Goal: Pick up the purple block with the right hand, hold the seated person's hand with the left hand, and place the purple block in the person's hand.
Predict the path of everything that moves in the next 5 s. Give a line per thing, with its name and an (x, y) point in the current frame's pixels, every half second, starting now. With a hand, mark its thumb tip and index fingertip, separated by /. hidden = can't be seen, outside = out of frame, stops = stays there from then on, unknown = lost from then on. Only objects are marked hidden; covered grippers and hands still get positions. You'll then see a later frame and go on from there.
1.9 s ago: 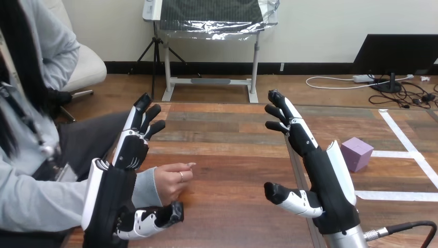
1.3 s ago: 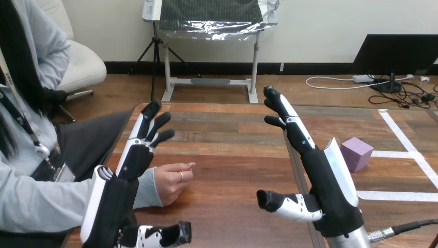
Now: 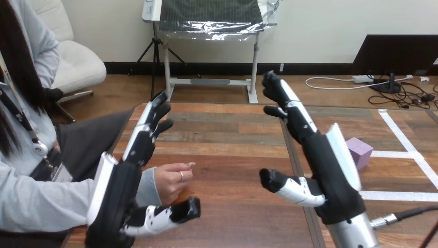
left robot hand: (196, 206)/(164, 95) (196, 190)/(168, 83) (189, 180)/(161, 79) (185, 177)/(159, 81) (188, 177)/(165, 85) (190, 179)/(168, 86) (190, 180)/(168, 85) (189, 180)/(168, 85) (189, 179)/(166, 85) (190, 179)/(166, 85) (195, 180)/(168, 82)
right robot hand: (264, 176)/(268, 74) (255, 175)/(258, 78) (254, 173)/(253, 83) (259, 164)/(254, 84) (264, 154)/(260, 81) (265, 146)/(267, 77) (271, 130)/(282, 63) (288, 111)/(308, 48) (306, 100)/(333, 43) (320, 93)/(350, 42) (326, 90)/(359, 47)

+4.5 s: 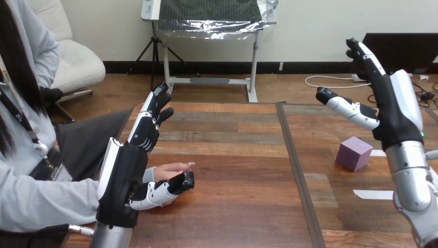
left robot hand: (190, 179)/(166, 85) (195, 180)/(168, 82) (200, 185)/(174, 84) (198, 187)/(174, 86) (198, 190)/(173, 87) (199, 197)/(173, 90) (196, 203)/(170, 94) (193, 205)/(166, 92) (188, 210)/(165, 91) (185, 212)/(166, 91) (184, 214)/(166, 91)
right robot hand: (320, 93)/(350, 42) (326, 90)/(359, 47) (334, 94)/(370, 56) (334, 109)/(369, 75) (333, 122)/(369, 92) (332, 133)/(369, 105) (330, 144)/(366, 119) (328, 154)/(363, 131) (326, 157)/(362, 134) stops

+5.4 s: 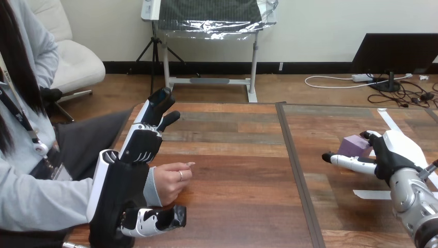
left robot hand: (182, 216)/(167, 91) (183, 215)/(167, 92) (184, 215)/(168, 92) (184, 214)/(169, 93) (186, 214)/(171, 93) (187, 214)/(172, 93) (186, 215)/(172, 93) (185, 217)/(172, 94) (185, 221)/(170, 99) (186, 221)/(174, 101) (186, 221)/(174, 101)
right robot hand: (324, 157)/(362, 134) (321, 153)/(359, 129) (318, 150)/(357, 123) (315, 147)/(354, 118) (314, 147)/(354, 116) (315, 145)/(355, 113) (314, 144)/(355, 112) (313, 146)/(354, 114) (315, 153)/(354, 124) (313, 158)/(352, 127) (311, 162)/(348, 132)

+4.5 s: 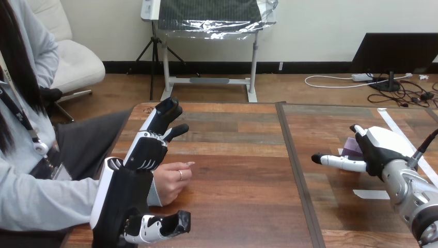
purple block: (357, 154) (355, 155) (352, 154) (342, 161) (339, 169) stops
left robot hand: (186, 221)/(174, 101) (186, 221)/(174, 101) (185, 221)/(171, 101) (186, 221)/(169, 100) (188, 221)/(170, 100) (189, 221)/(170, 100) (188, 220)/(170, 99) (187, 220)/(170, 99) (186, 219)/(171, 96) stops
right robot hand: (313, 158)/(352, 127) (311, 162)/(348, 132) (311, 160)/(343, 135) (313, 156)/(340, 136) (311, 153)/(337, 140) (309, 156)/(335, 145) (307, 154)/(330, 140) (303, 145)/(326, 128) (301, 128)/(322, 104) (305, 111)/(333, 77) (312, 108)/(346, 67)

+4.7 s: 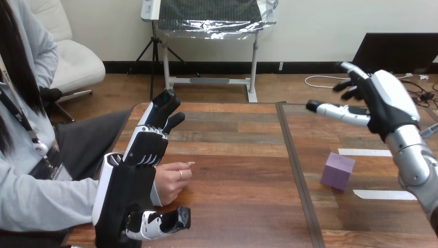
left robot hand: (186, 217)/(170, 93) (186, 217)/(170, 93) (187, 218)/(170, 93) (187, 218)/(170, 93) (187, 218)/(170, 93) (187, 219)/(171, 95) (187, 220)/(172, 96) (188, 222)/(172, 97) (188, 224)/(171, 98) (186, 229)/(169, 98) (187, 235)/(168, 97)
right robot hand: (309, 105)/(342, 65) (314, 110)/(348, 69) (319, 114)/(355, 73) (323, 122)/(361, 81) (323, 133)/(362, 94) (318, 142)/(356, 103) (312, 152)/(349, 114) (309, 160)/(345, 124) (307, 172)/(342, 135) (308, 182)/(341, 144) (311, 185)/(340, 149)

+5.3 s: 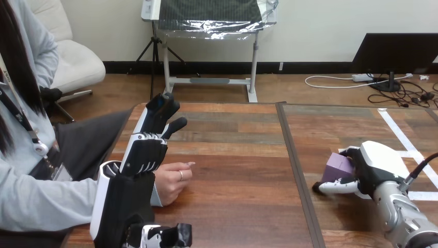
purple block: (338, 171) (343, 170) (347, 170) (348, 166) (345, 158) (342, 145) (338, 126) (331, 107) (321, 96) (316, 91) (314, 90)
left robot hand: (186, 234)/(168, 97) (186, 233)/(170, 97) (191, 234)/(171, 99) (192, 232)/(170, 100) (199, 226)/(174, 101) (206, 217)/(177, 104) (208, 206)/(172, 107) (200, 199)/(167, 114) (184, 196)/(160, 122) (174, 198)/(156, 130) (167, 202)/(156, 138)
right robot hand: (315, 188)/(341, 153) (333, 185)/(350, 153) (337, 184)/(356, 153) (334, 180)/(356, 151) (328, 170)/(355, 144) (324, 155)/(353, 132) (320, 134)/(350, 114) (313, 114)/(344, 96) (306, 100)/(335, 84) (302, 94)/(330, 79) (302, 92)/(329, 77)

